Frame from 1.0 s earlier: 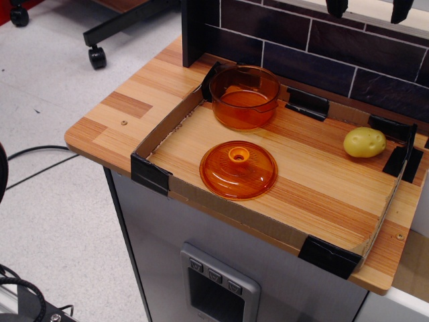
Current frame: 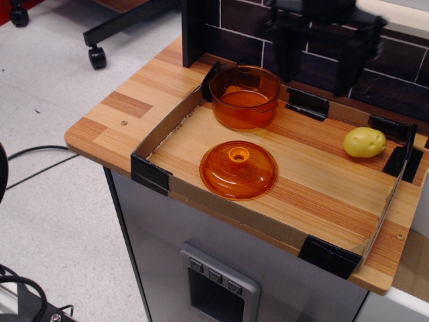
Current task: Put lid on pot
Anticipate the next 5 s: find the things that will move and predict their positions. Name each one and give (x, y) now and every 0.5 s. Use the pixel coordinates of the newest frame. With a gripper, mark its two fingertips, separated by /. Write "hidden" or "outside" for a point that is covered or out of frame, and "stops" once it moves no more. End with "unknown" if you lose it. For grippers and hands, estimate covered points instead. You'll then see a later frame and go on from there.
orange transparent pot lid: (239, 170) (239, 170) (239, 170) (239, 170) (240, 171) (242, 173) (243, 175) (258, 131) (247, 85) stops
black robot gripper: (287, 80)/(342, 95) (246, 115)/(293, 133) (226, 129)/(270, 146) (222, 145)/(261, 161) (223, 154)/(257, 169) (228, 161)/(251, 171) (229, 165)/(249, 174) (243, 121)/(265, 128) (231, 75)/(255, 80) (229, 78)/(253, 83) (232, 76)/(256, 81)

